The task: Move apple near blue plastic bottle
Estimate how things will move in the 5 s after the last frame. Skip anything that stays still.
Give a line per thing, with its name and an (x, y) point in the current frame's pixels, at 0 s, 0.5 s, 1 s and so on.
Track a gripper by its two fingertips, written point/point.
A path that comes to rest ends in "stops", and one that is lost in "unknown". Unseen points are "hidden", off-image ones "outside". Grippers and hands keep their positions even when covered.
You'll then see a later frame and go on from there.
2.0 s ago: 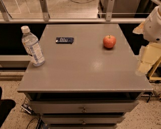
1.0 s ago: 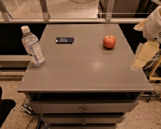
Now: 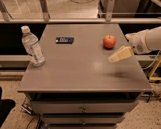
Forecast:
red apple: (109, 42) (109, 42) (109, 42) (109, 42) (109, 42) (109, 42) (109, 42) (107, 42) (106, 42) (105, 41) (104, 40)
robot gripper: (110, 60)/(126, 36) (107, 54)/(126, 33) (104, 50)/(124, 32) (103, 47)/(122, 31) (101, 46)/(120, 31) (100, 46)/(117, 32) (99, 46)/(113, 34) (100, 43)/(106, 36) (100, 43)/(106, 36) (98, 42)/(105, 35) (97, 41)/(104, 34)

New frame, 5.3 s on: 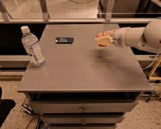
red apple: (103, 40) (92, 48) (77, 54) (65, 59) (55, 61) (50, 62) (48, 63) (47, 63) (47, 64) (46, 64) (46, 65)
robot gripper: (96, 40)/(103, 33) (83, 48)/(92, 40) (69, 56)/(78, 47) (56, 62)/(65, 50) (47, 66)/(54, 52) (43, 67)/(48, 53) (41, 68)/(46, 54) (40, 69)/(45, 54) (39, 69)/(44, 55) (40, 75)/(47, 51) (41, 80)/(49, 47)

